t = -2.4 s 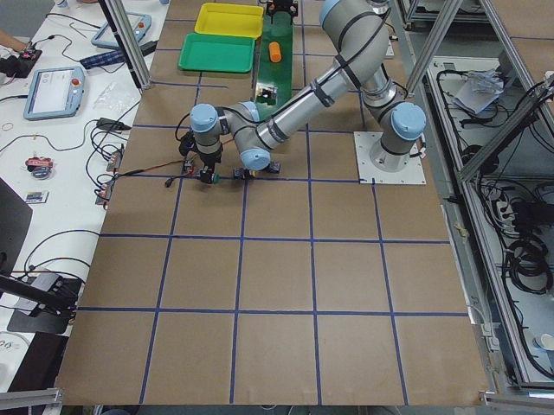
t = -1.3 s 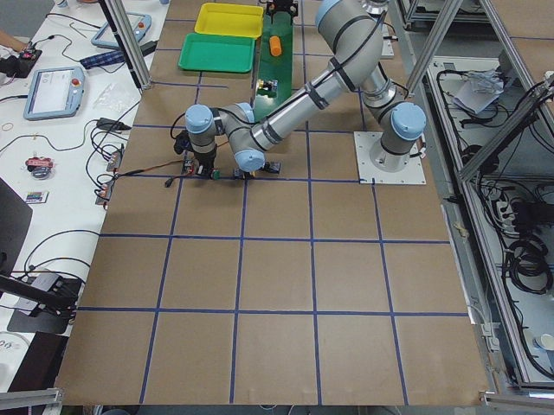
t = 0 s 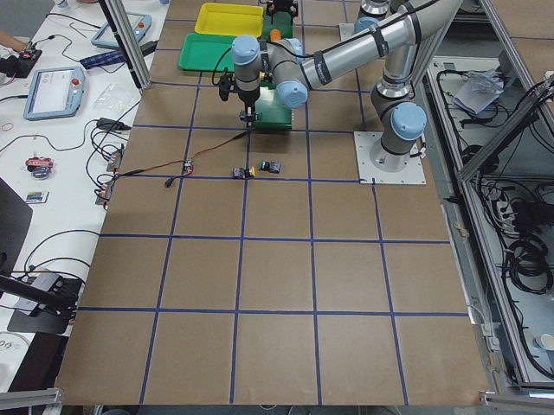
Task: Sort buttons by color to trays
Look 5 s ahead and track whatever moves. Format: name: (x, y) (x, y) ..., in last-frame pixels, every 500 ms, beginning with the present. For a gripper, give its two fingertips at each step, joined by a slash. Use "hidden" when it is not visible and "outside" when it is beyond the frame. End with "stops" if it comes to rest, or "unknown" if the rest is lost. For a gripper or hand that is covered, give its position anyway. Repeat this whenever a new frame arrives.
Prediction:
orange cylinder: (275, 38) (276, 36) (276, 34) (276, 31) (277, 30) (277, 29) (278, 28) (278, 27) (278, 26) (279, 24) (281, 20)
yellow push button: (267, 77) hidden hidden hidden hidden hidden (270, 58) (270, 56) (271, 53) (271, 50) (271, 47)
green push button: (248, 116) (255, 115) (262, 114) (269, 112) (269, 109) (269, 105) hidden hidden hidden (271, 92) hidden
yellow push button: (243, 173) (243, 173) (243, 173) (243, 173) (243, 173) (243, 173) (243, 173) (243, 171) (243, 170) (242, 163) (240, 146)
robot's left gripper: (251, 121)/(251, 113) (263, 114)/(263, 106) (267, 115)/(267, 107) (269, 118)/(268, 102) (262, 117)/(261, 99) (251, 152)/(248, 132) (248, 174)/(244, 154) (243, 178)/(240, 158) (243, 179)/(240, 160) (242, 175)/(240, 167) (236, 158)/(236, 150)

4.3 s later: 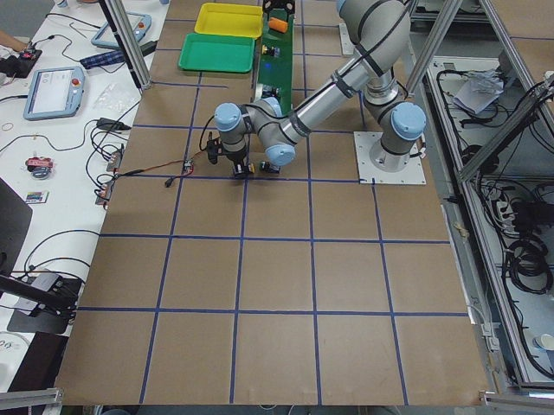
orange cylinder: (278, 25) (280, 21) (281, 18) (279, 17) (278, 15) (277, 13) (276, 11) (275, 9) (274, 7) stops
yellow push button: (271, 51) (271, 48) (271, 47) hidden hidden hidden (273, 34) hidden hidden hidden (272, 27)
green push button: (271, 92) hidden hidden hidden hidden hidden hidden hidden (271, 64) (272, 62) (273, 59)
yellow push button: (243, 169) (241, 152) (242, 135) (251, 118) (259, 108) (264, 111) (269, 114) (269, 111) (269, 109) hidden hidden
robot's left gripper: (243, 178)/(240, 164) (238, 169)/(237, 161) (240, 134)/(240, 126) (250, 115)/(252, 107) (259, 113)/(260, 106) (263, 116)/(265, 108) (265, 118)/(267, 110) (261, 116)/(265, 99) (256, 125)/(260, 107) (265, 151)/(268, 132) (274, 163)/(276, 143)
robot's right gripper: (286, 22)/(268, 21) (286, 22)/(268, 21) (286, 22)/(268, 21) (286, 22)/(268, 21) (286, 24)/(269, 22) (284, 27)/(269, 21) (281, 27)/(272, 19) (279, 30)/(275, 20) stops

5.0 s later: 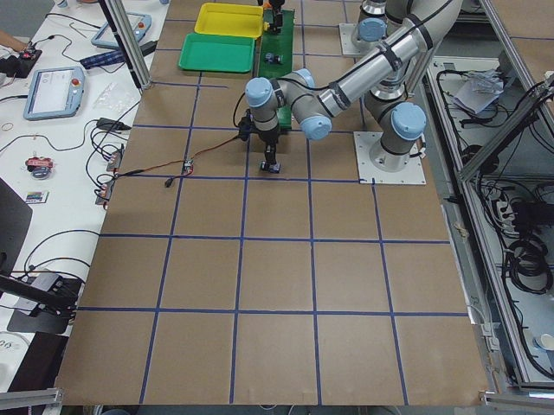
yellow push button: (272, 27) (260, 20) (249, 14) (240, 11) (241, 20) stops
green push button: (273, 59) (273, 56) (273, 53) (274, 49) (274, 47) hidden hidden hidden (274, 36) hidden hidden
yellow push button: hidden hidden hidden (271, 88) (271, 86) hidden hidden hidden hidden hidden (273, 65)
green push button: (270, 167) (270, 167) (270, 167) (269, 164) (263, 152) (262, 136) (260, 119) (262, 113) (263, 111) (264, 108) (264, 104)
robot's left gripper: (274, 163)/(276, 143) (273, 170)/(276, 152) (271, 174)/(273, 158) (270, 171)/(272, 162) (263, 156)/(264, 147) (255, 122)/(256, 113) (259, 116)/(260, 107) (263, 119)/(264, 111) (265, 119)/(267, 102) (264, 104)/(266, 88) (279, 80)/(278, 63)
robot's right gripper: (278, 33)/(275, 23) (276, 31)/(273, 25) (256, 19)/(255, 14) (241, 13)/(240, 7) (248, 14)/(245, 5) (261, 16)/(260, 5) (271, 26)/(270, 14) (275, 31)/(275, 20) (275, 33)/(276, 22) (276, 35)/(276, 26) (275, 34)/(275, 30)

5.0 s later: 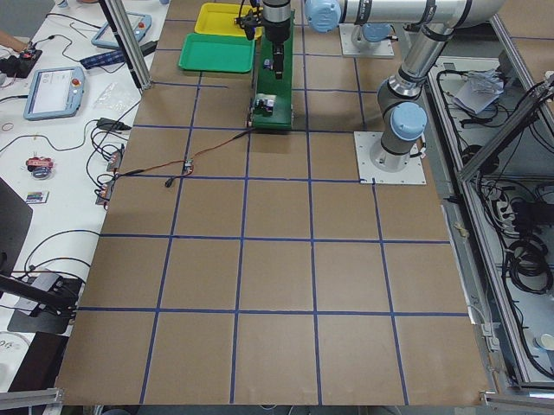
yellow push button: (273, 65) (273, 62) (273, 59) (273, 56) (273, 53) (273, 49) (274, 46) (274, 43) (274, 40) (274, 38) hidden
green push button: (264, 104) (264, 100) (265, 97) (265, 93) (265, 89) (266, 86) (266, 82) (266, 79) (267, 76) (267, 72) (267, 69)
robot's right gripper: (274, 34)/(275, 30) (251, 25)/(251, 20) (232, 33)/(232, 28) (234, 36)/(234, 25) (250, 26)/(249, 15) (267, 17)/(266, 6) (275, 24)/(275, 14) (274, 29)/(275, 19) (273, 37)/(274, 27) (273, 43)/(274, 33) (272, 40)/(272, 35)

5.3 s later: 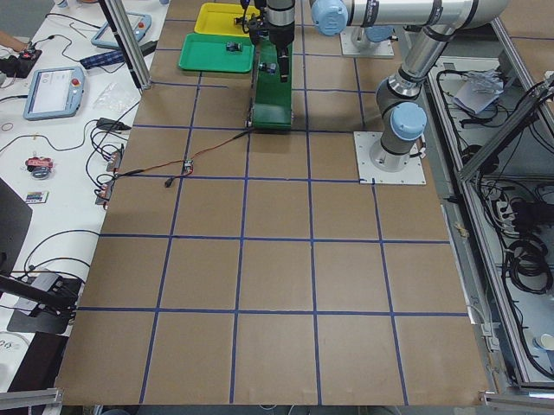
green push button: (267, 67) (267, 64) (267, 61) (268, 58) (268, 54) (268, 51) (269, 48) (269, 46) (269, 44) (269, 42) (263, 39)
robot's right gripper: (265, 35)/(265, 30) (244, 24)/(243, 18) (243, 20)/(241, 14) (258, 9)/outside (277, 14)/(277, 5) (278, 23)/(277, 12) (277, 26)/(277, 16) (275, 35)/(275, 24) (273, 43)/(274, 32) (273, 46)/(274, 36) (273, 49)/(274, 39)

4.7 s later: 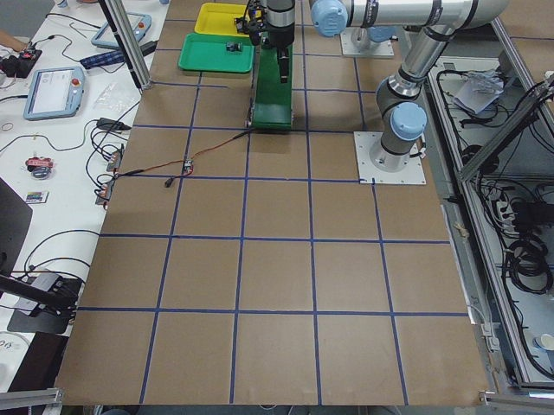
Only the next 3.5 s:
green push button: (269, 41) (258, 38) (248, 36) (240, 41) (234, 55) (232, 61) stops
robot's right gripper: (273, 47)/(274, 37) (272, 48)/(273, 43) (259, 44)/(259, 40) (238, 39)/(239, 34) (239, 38)/(240, 28) (252, 13)/(253, 2) outside outside

